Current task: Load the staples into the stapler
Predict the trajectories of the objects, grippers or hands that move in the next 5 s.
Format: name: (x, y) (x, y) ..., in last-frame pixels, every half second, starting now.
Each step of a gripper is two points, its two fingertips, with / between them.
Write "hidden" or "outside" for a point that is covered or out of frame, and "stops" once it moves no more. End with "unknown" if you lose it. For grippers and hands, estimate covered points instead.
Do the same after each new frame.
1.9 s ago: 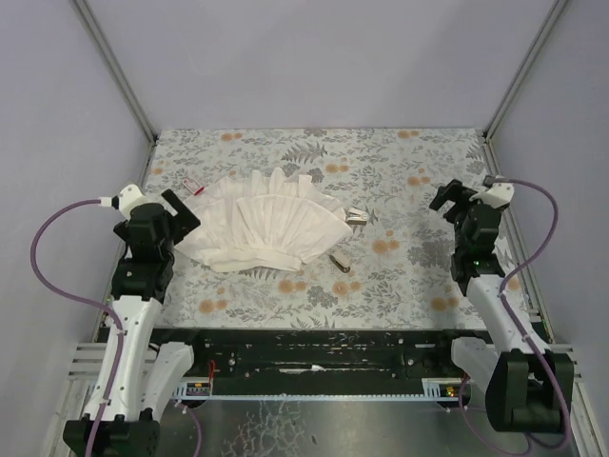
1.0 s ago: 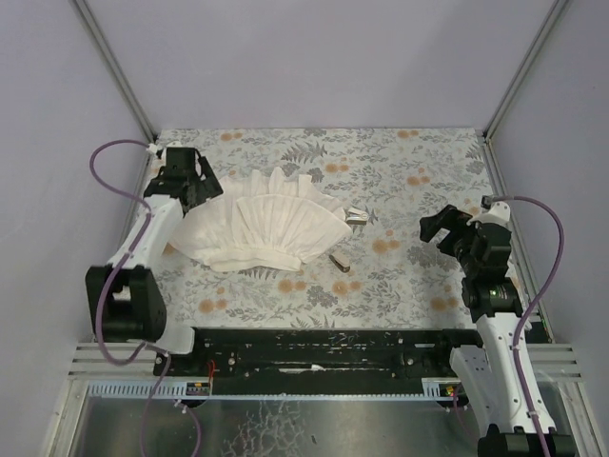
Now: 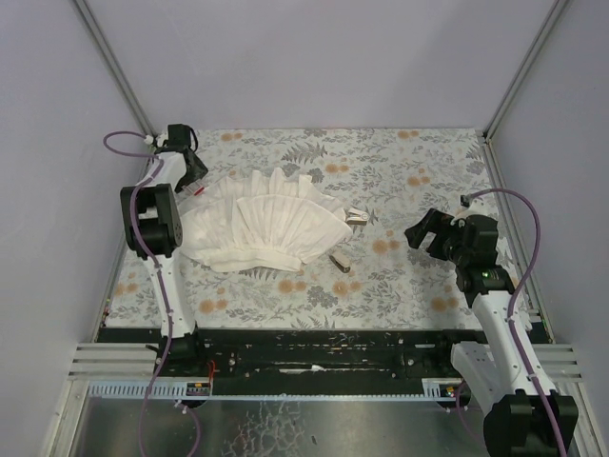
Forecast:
red and white staple box: (194, 187) (194, 187) (195, 185) (196, 183) (240, 202) (279, 238) (305, 271) (325, 294) (329, 297) stops
robot's left gripper: (179, 187)/(193, 176) (184, 187)/(196, 178) (184, 184)/(193, 178) (186, 183)/(194, 177) (220, 191)/(229, 186) (274, 238)/(284, 239) (311, 274)/(319, 280) (330, 291)/(337, 299) (322, 260)/(342, 278) (219, 177)/(236, 171) (198, 171)/(211, 165)
robot's right gripper: (406, 231)/(433, 240) (403, 233)/(429, 242) (403, 234)/(429, 243) (402, 235)/(428, 245) (397, 235)/(422, 243) (393, 236)/(417, 243) stops

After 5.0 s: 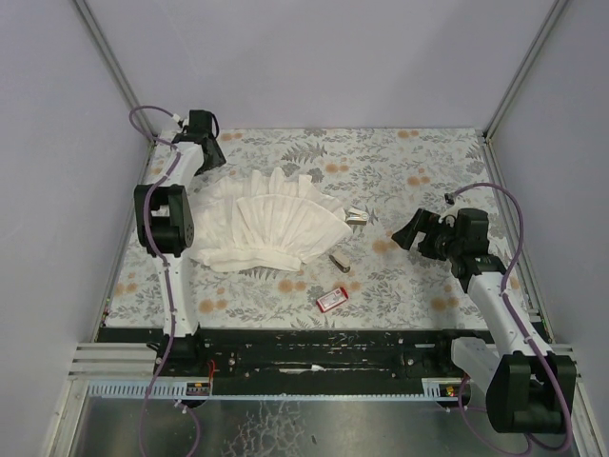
robot's left gripper: (199, 169)/(212, 163) (195, 179)/(205, 173) (194, 177)/(201, 173) (195, 176)/(201, 172) (198, 176)/(201, 173) (196, 177)/(200, 175) (237, 219)/(241, 218) (292, 281)/(296, 280) (294, 289)/(309, 290) (248, 207)/(267, 202) (192, 177)/(202, 170)

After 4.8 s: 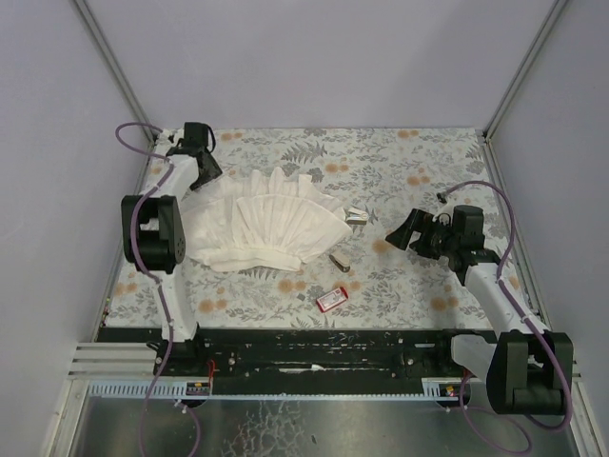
robot's left gripper: (198, 183)/(210, 175) (184, 175)/(193, 169) (185, 180)/(192, 175) (184, 187)/(189, 183) (186, 188)/(191, 184) (188, 188)/(190, 186) (188, 185)/(189, 184) (186, 184)/(189, 182) (187, 188)/(190, 186) stops

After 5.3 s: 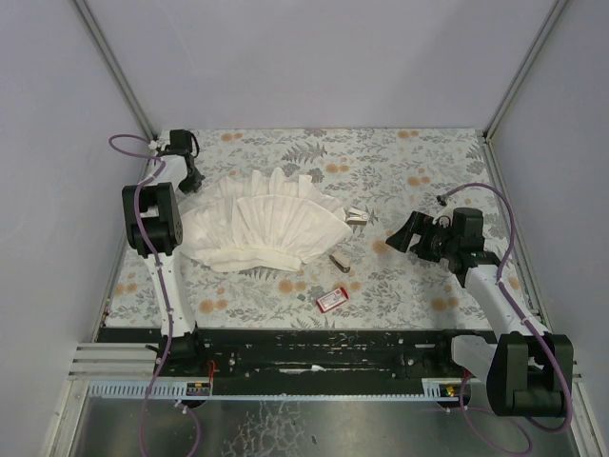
robot's left gripper: (189, 188)/(189, 188) (187, 180)/(187, 180) (223, 213)/(223, 213) (270, 245)/(270, 245) (300, 291)/(300, 291) (289, 300)/(306, 305) (327, 253)/(344, 268) (343, 248)/(352, 270) (343, 252)/(350, 271) (345, 258)/(348, 262) (339, 258)/(346, 268)
robot's right gripper: (387, 241)/(409, 248) (387, 241)/(409, 248) (386, 242)/(408, 250) (384, 244)/(404, 251) (383, 243)/(404, 251) (363, 261)/(384, 261) (364, 248)/(387, 251) (388, 241)/(411, 251) (390, 247)/(413, 256) (390, 250)/(413, 259) (390, 253)/(413, 262)

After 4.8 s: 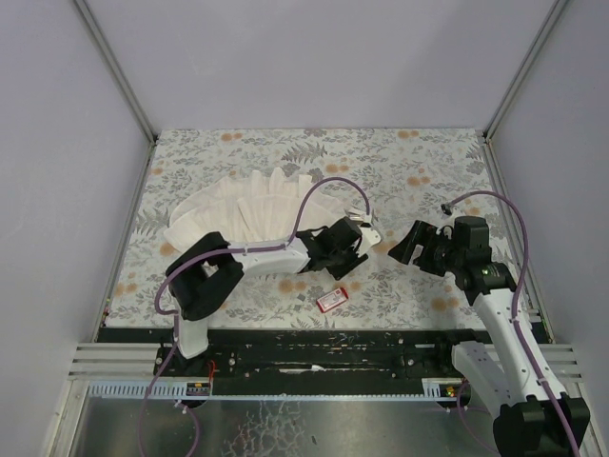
small beige stapler: hidden (335, 264) (334, 265) (334, 267) (337, 268) (339, 270) (342, 269) (348, 266) (353, 258) (345, 265) (336, 273)
robot's left gripper: (340, 260)/(346, 269) (343, 248)/(351, 258) (341, 248)/(348, 256) (338, 254)/(341, 256) (339, 248)/(342, 250) (343, 252)/(346, 254) (345, 252)/(348, 254) (340, 243)/(343, 244) (313, 256)/(328, 258) (293, 241)/(313, 238) (298, 249)/(318, 248)
robot's right gripper: (389, 252)/(412, 260) (390, 255)/(413, 263) (390, 255)/(413, 264) (386, 259)/(408, 267) (362, 268)/(378, 274) (342, 269)/(355, 271) (345, 270)/(349, 270) (355, 264)/(360, 263) (363, 257)/(369, 255) (360, 269)/(365, 266) (347, 274)/(353, 270)

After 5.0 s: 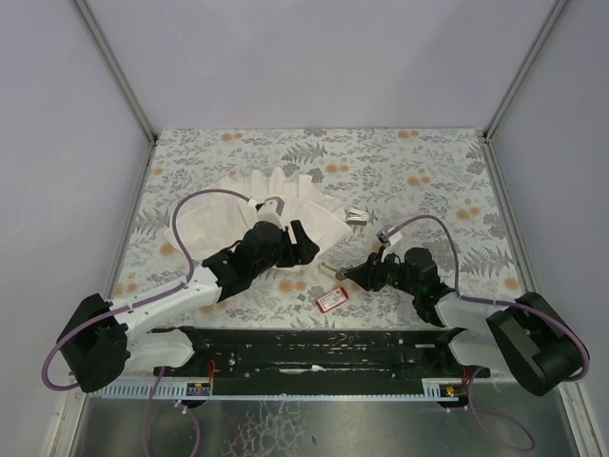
small beige stapler: (336, 272) (341, 277) (356, 282) stops
white staple tray: (357, 217) (357, 217) (357, 217) (357, 217) (357, 217) (357, 219) (357, 221) (358, 222) (346, 236) stops
robot's left gripper: (298, 249)/(318, 247) (298, 252)/(318, 250) (297, 252)/(318, 250) (274, 213)/(301, 212) (246, 199)/(278, 203) (239, 206)/(272, 209) (247, 207)/(277, 210) (312, 223)/(334, 224) (330, 228)/(344, 228) (335, 233)/(342, 231) (341, 235)/(345, 234)
robot's right gripper: (348, 274)/(353, 270) (348, 277)/(354, 274) (352, 276)/(368, 267) (375, 225)/(400, 228) (354, 205)/(370, 201) (347, 215)/(358, 210) (354, 212)/(357, 210) (355, 208)/(359, 206) (340, 220)/(343, 218) stops

